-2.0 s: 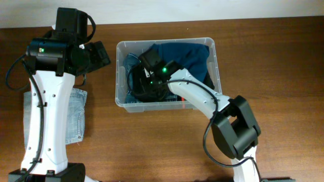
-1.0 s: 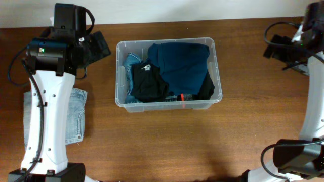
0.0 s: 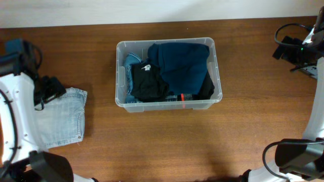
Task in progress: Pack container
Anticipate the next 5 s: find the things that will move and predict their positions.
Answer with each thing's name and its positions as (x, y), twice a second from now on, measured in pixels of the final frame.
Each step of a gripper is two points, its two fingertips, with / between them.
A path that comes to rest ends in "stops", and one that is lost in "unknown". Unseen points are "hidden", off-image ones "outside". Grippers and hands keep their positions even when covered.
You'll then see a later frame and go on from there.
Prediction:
light blue folded jeans: (55, 118) (55, 118) (55, 118) (54, 114) (55, 111) (58, 104) (83, 80) (124, 45) (163, 31) (179, 48) (168, 61)
robot's left gripper: (31, 113)/(58, 96) (42, 121)/(65, 110) (47, 123)/(71, 115) (56, 119)/(61, 118) (56, 117)/(62, 115) (59, 103)/(64, 99) (60, 93)/(64, 89) (79, 33)/(85, 30) (173, 33)/(180, 32) (176, 50)/(182, 49) (161, 59)/(167, 58)

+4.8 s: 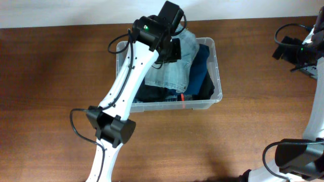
light blue folded jeans: (170, 60) (166, 64) (165, 65) (164, 67) (165, 66) (165, 66) (165, 66) (165, 66) (166, 65) (168, 63) (170, 62)
robot's left gripper: (167, 57)/(173, 56) (159, 62)/(165, 61) (152, 69)/(163, 68) (155, 45)/(164, 45) (160, 55)/(160, 55) (163, 63)/(163, 63) (164, 65)/(164, 65) (171, 49)/(171, 49) (178, 51)/(178, 51) (186, 56)/(186, 56) (176, 57)/(176, 57)

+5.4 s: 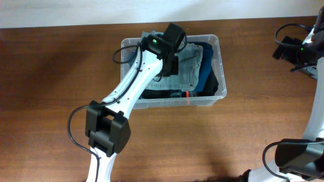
clear plastic bin: (173, 71) (173, 71) (173, 71) (173, 71) (173, 71) (173, 72) (175, 71) (181, 69) stops
black garment with white logo: (153, 79) (153, 79) (153, 79) (153, 79) (154, 80) (154, 80) (156, 81) (162, 80) stops
robot's left gripper: (165, 71)/(165, 71) (165, 75)/(165, 75) (154, 47)/(154, 47) (143, 40)/(143, 40) (149, 57)/(149, 57) (160, 39)/(160, 39) (186, 62)/(186, 62) (192, 70)/(192, 70) (173, 61)/(173, 61) (171, 61)/(171, 61) (163, 61)/(170, 62)

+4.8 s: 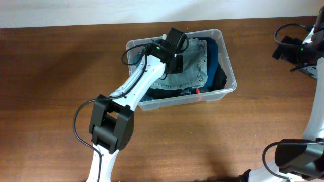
robot's left gripper: (170, 64)/(174, 64) (121, 44)/(130, 43) (37, 58)/(72, 42) stops
robot's right gripper: (277, 55)/(303, 68) (277, 55)/(303, 68) (277, 55)/(303, 68) (277, 55)/(303, 68) (279, 51)/(307, 65) (266, 84)/(305, 86) (260, 130)/(293, 129) (244, 101)/(272, 100) (239, 102)/(265, 102) (229, 109)/(255, 109) (229, 109)/(255, 109)

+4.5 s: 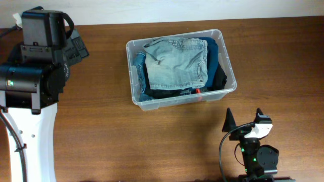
robot's left gripper: (37, 59)/(72, 43) (37, 59)/(72, 43) (37, 59)/(72, 43) (37, 60)/(72, 44) (7, 97)/(48, 75) (24, 159)/(61, 139) (64, 136)/(89, 121) (71, 118)/(95, 109) (75, 115)/(103, 111) (77, 119)/(104, 115) (78, 118)/(106, 116)

